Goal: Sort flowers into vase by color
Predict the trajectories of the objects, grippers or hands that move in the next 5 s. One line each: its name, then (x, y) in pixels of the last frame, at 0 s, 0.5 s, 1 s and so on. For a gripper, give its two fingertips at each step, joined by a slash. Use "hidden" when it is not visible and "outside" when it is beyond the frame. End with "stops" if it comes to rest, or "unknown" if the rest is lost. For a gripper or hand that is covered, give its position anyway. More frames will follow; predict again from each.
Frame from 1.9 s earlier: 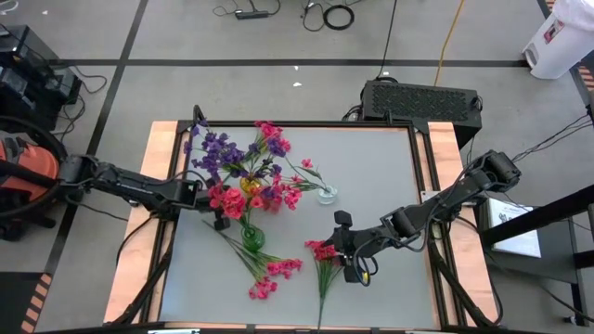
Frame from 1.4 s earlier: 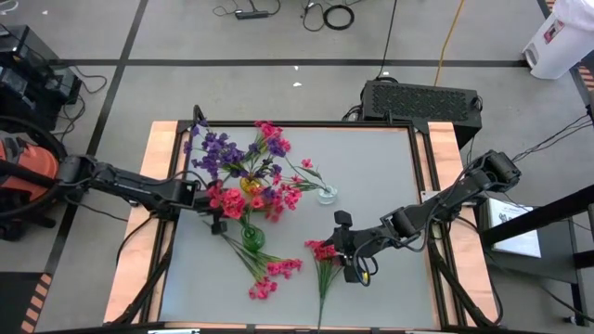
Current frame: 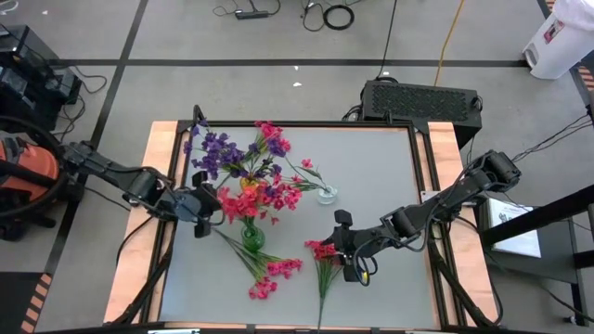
red flower bunch: (247, 199) (235, 198) (226, 199) (228, 227) (230, 256) (239, 253) (251, 226) (252, 233) (258, 226) (273, 228) (280, 233)
robot's left gripper: (226, 205)/(226, 206) (212, 204)/(212, 205) (199, 209)/(200, 210) (179, 216)/(179, 217) (176, 255)/(176, 256) (214, 249)/(213, 250) (228, 236)/(228, 237) (234, 241)/(234, 242) (238, 233)/(239, 234) (256, 243)/(257, 243) (267, 233)/(267, 234)

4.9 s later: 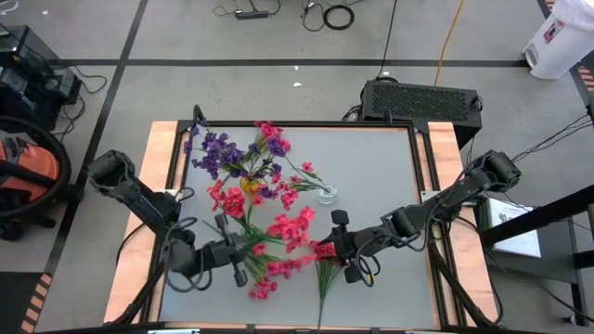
red flower bunch: (281, 234) (277, 232) (273, 229) (275, 222) (278, 223) (279, 225) (279, 226) (279, 229) (278, 234) stops
robot's right gripper: (320, 257)/(318, 246) (320, 257)/(318, 246) (320, 257)/(318, 246) (320, 257)/(318, 246) (320, 257)/(318, 246) (314, 259)/(312, 247) (293, 251)/(292, 239) (284, 237)/(284, 225) (283, 238)/(282, 225) (267, 240)/(266, 235) (266, 236)/(266, 235)

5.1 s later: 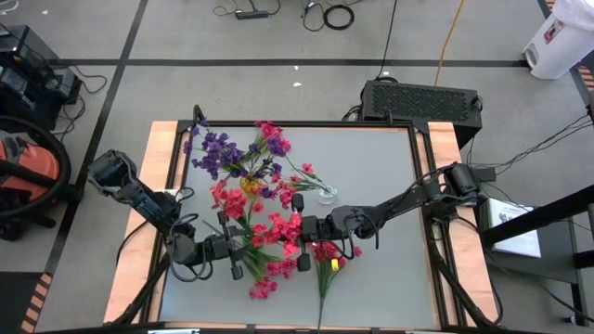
red flower bunch: (273, 234) (272, 233) (271, 233) (269, 234) (268, 236) (267, 239) (266, 239) (265, 238) (264, 238) (262, 234) (262, 229)
red flower bunch: (235, 205) (235, 205) (235, 205) (236, 205) (229, 204) (222, 203) (227, 204) (234, 204) stops
robot's left gripper: (261, 232)/(263, 240) (262, 232)/(264, 241) (261, 231)/(264, 240) (263, 234)/(263, 236) (260, 234)/(260, 235) (254, 233)/(254, 233) (254, 236)/(254, 236) (257, 237)/(257, 237) (256, 234)/(257, 238) (253, 234)/(255, 240) (243, 235)/(245, 240)

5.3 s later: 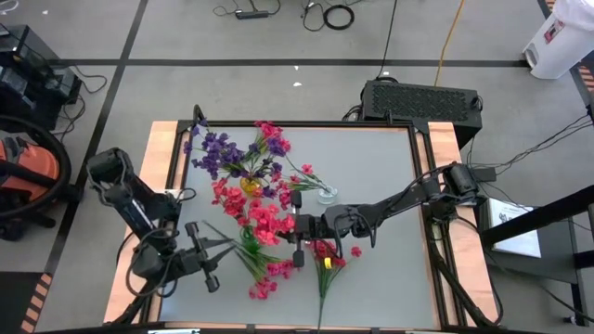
red flower bunch: (263, 225) (262, 228) (258, 233) (254, 234) (255, 233) (247, 230) stops
red flower bunch: (234, 204) (237, 208) (246, 221) (234, 215) stops
robot's left gripper: (234, 241)/(236, 247) (227, 246)/(229, 252) (228, 246)/(230, 252) (228, 246)/(230, 252) (228, 246)/(230, 252) (228, 246)/(230, 252) (228, 246)/(230, 252) (228, 246)/(230, 252) (231, 255)/(232, 261) (233, 285)/(232, 291) (233, 283)/(232, 290)
robot's right gripper: (263, 229)/(263, 229) (262, 232)/(262, 232) (259, 235)/(259, 235) (258, 235)/(258, 235) (258, 238)/(258, 231) (260, 247)/(260, 228) (262, 249)/(261, 228) (278, 255)/(278, 234) (298, 275)/(297, 254) (308, 282)/(312, 264) (314, 281)/(323, 266)

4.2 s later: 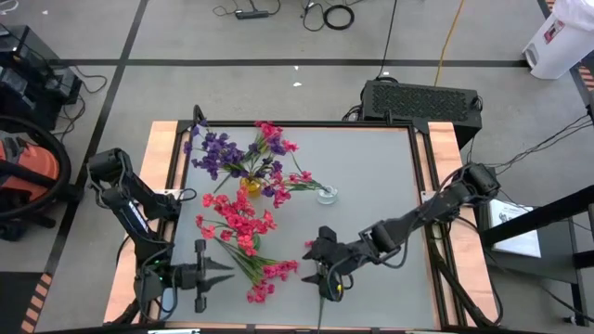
red flower bunch: (327, 266) (327, 266) (327, 266) (327, 266) (327, 266) (324, 267) (320, 269) (319, 269) (314, 269) (310, 266) (312, 255)
robot's left gripper: (233, 269)/(234, 275) (233, 284)/(232, 290) stops
robot's right gripper: (302, 279)/(303, 259) (311, 282)/(316, 265) (315, 286)/(325, 273) (317, 290)/(329, 280) (322, 283)/(336, 276) (316, 288)/(330, 282) (314, 288)/(328, 283) (315, 287)/(325, 283) (318, 285)/(321, 284) (317, 280)/(317, 280) (314, 270)/(314, 270)

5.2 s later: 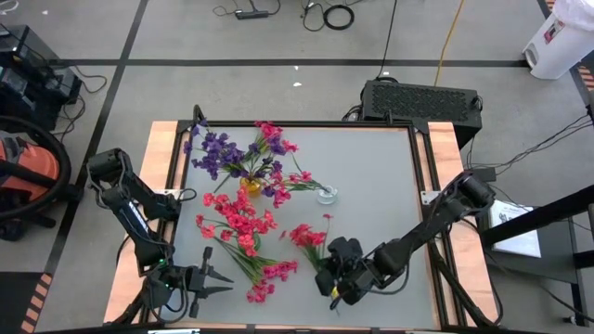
red flower bunch: (314, 249) (327, 252) (325, 258) (300, 269) (277, 277) (264, 273) (254, 264) (248, 254) (247, 247) (245, 249) (245, 254)
robot's left gripper: (233, 284)/(232, 290) (234, 281)/(232, 288) (241, 273)/(240, 279) (241, 272)/(240, 278) (240, 273)/(240, 279) (241, 270)/(240, 276) (240, 257)/(241, 263) (238, 247)/(240, 253) stops
robot's right gripper: (318, 262)/(318, 262) (337, 264)/(337, 264) (342, 274)/(342, 274) (315, 268)/(315, 268) (287, 283)/(288, 283) (272, 273)/(272, 273) (259, 261)/(259, 261) (253, 251)/(253, 251) stops

